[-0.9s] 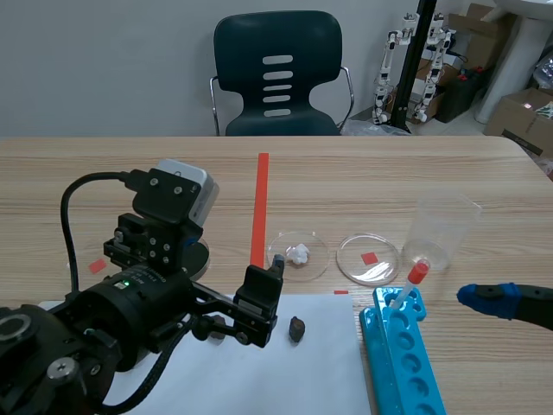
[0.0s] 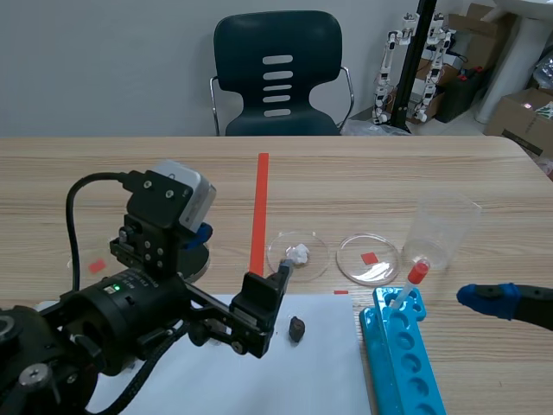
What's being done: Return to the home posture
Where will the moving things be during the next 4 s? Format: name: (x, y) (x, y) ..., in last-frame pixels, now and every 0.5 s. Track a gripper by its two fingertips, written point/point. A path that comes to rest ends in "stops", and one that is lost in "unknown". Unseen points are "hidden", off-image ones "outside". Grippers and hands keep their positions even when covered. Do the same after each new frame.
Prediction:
robot's left gripper: (213, 236)/(281, 265) (160, 242)/(219, 275) (78, 250)/(144, 294) (37, 247)/(109, 305) (19, 257)/(92, 324) stops

